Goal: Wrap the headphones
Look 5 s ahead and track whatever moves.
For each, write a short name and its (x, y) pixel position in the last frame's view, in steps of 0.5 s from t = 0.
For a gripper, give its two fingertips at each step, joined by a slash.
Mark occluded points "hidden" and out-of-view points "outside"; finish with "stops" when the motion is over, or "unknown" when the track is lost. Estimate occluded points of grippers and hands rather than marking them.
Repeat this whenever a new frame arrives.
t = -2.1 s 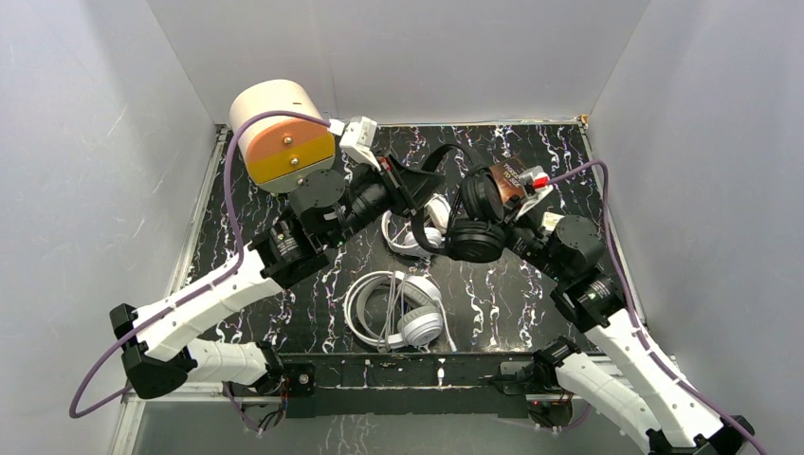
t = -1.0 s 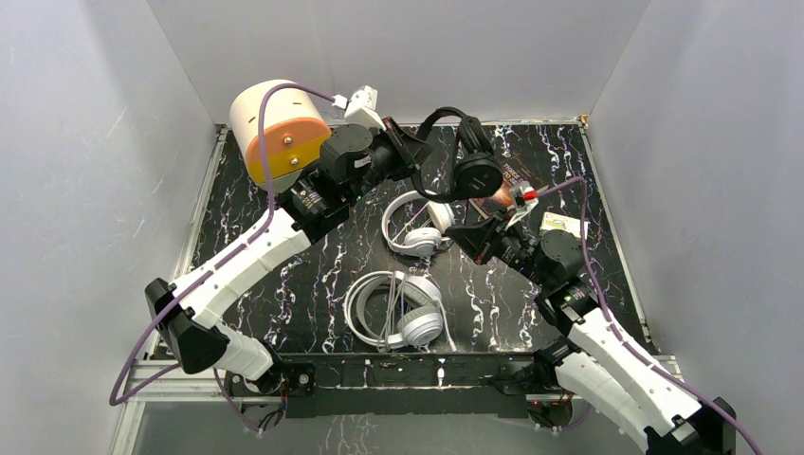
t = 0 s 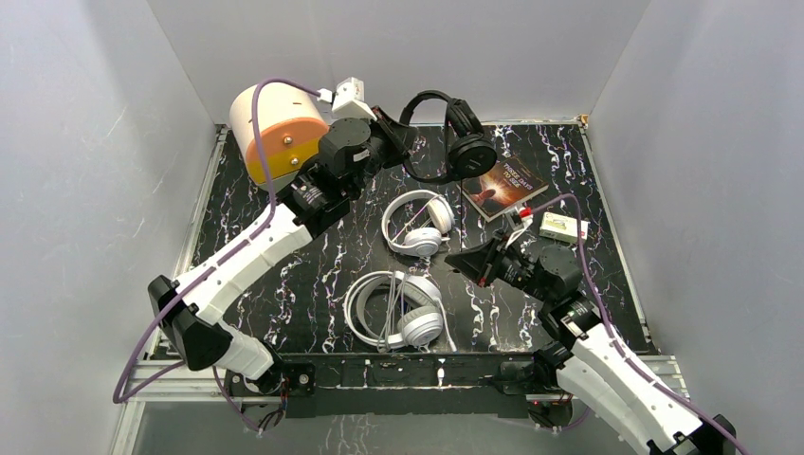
black headphones: (448, 137) (452, 161) (459, 244) (454, 269) (458, 266) (464, 265) stops
robot's left gripper: (411, 128)/(411, 128) (405, 143)/(406, 143) (426, 196)/(426, 196) (437, 214)/(437, 214) (435, 210)/(435, 210) (436, 208)/(436, 208) (439, 210)/(439, 211) (443, 207)/(443, 208) (442, 206)/(443, 206) (441, 209)/(441, 209) (437, 211)/(437, 211)
robot's right gripper: (445, 258)/(446, 257) (446, 272)/(447, 271) (467, 230)/(468, 229) (466, 230)/(467, 229) (461, 232)/(462, 231) (465, 240)/(466, 240) (463, 253)/(464, 252) (463, 254)/(469, 250) (466, 249)/(477, 243) (471, 251)/(481, 245) (476, 251)/(488, 245)

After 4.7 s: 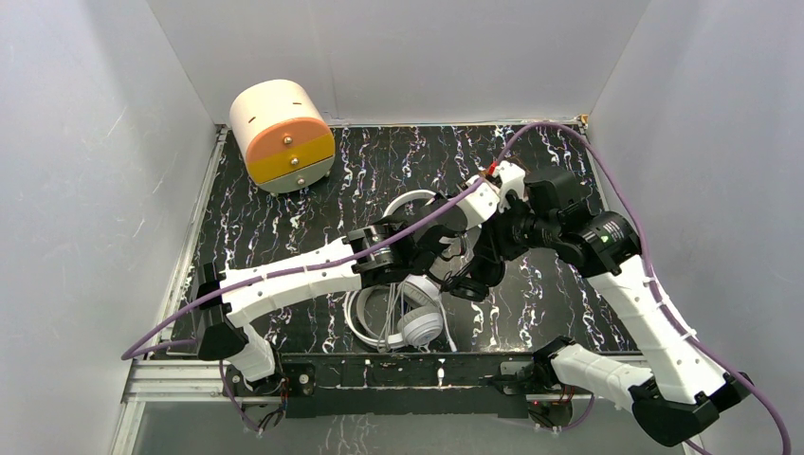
black headphones: (469, 268) (462, 265) (433, 192) (394, 211) (342, 235) (315, 247) (298, 256) (294, 261) (289, 271) (286, 277) (286, 277)
robot's left gripper: (440, 209)/(440, 209) (431, 209)/(432, 210) (396, 173)/(396, 173) (399, 172)/(399, 172) (364, 201)/(364, 201) (269, 234)/(269, 234) (257, 246)/(258, 246) (247, 261)/(249, 262) (231, 265)/(264, 267) (238, 252)/(276, 242) (253, 231)/(288, 208)
robot's right gripper: (473, 251)/(482, 245) (478, 249)/(493, 241) (493, 238)/(517, 222) (456, 251)/(478, 232) (465, 246)/(490, 231) (455, 251)/(479, 236) (441, 263)/(459, 246) (436, 271)/(452, 254) (435, 271)/(450, 253) (438, 264)/(457, 245) (448, 247)/(475, 224)

